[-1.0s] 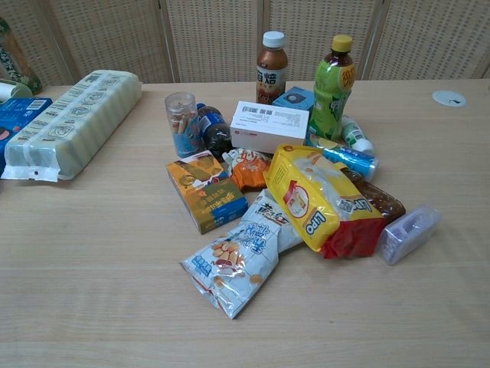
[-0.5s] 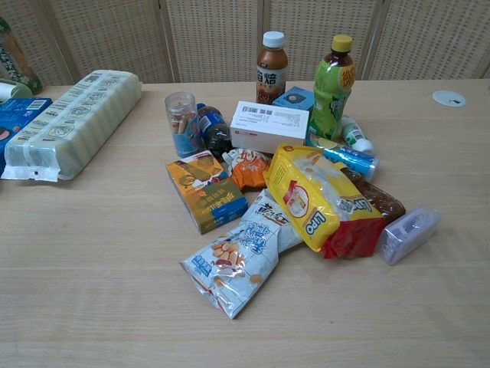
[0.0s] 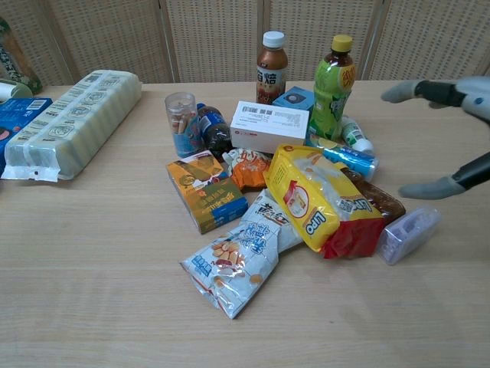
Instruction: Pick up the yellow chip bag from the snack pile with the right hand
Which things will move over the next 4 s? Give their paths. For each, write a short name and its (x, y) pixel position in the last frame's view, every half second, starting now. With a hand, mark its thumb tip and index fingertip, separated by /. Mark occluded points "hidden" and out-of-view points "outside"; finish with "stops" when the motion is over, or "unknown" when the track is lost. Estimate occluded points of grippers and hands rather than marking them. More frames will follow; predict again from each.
yellow chip bag: (322, 199) (322, 199) (326, 197) (344, 184) (353, 177) (354, 179) (372, 163) (404, 88) (429, 11)
green tea bottle with yellow cap: (332, 90) (332, 90) (333, 90) (338, 85) (341, 80) stops
small white and green bottle: (354, 136) (354, 136) (356, 135) (370, 128) (405, 110) (433, 102) (436, 101) (425, 106) (421, 108)
shiny blue tube: (339, 156) (339, 156) (340, 154) (343, 144) (344, 139) stops
brown honey bottle: (367, 194) (367, 194) (371, 190) (386, 172) (390, 160) (392, 163) (402, 168) (410, 170) (410, 170)
five-fingered robot hand: (400, 192)/(383, 97) (320, 211)/(317, 133) (323, 213)/(326, 142) (355, 204)/(359, 139) (367, 200)/(367, 134) (361, 202)/(355, 135) (368, 183)/(370, 121) (399, 99)/(405, 57) (422, 11)/(429, 0)

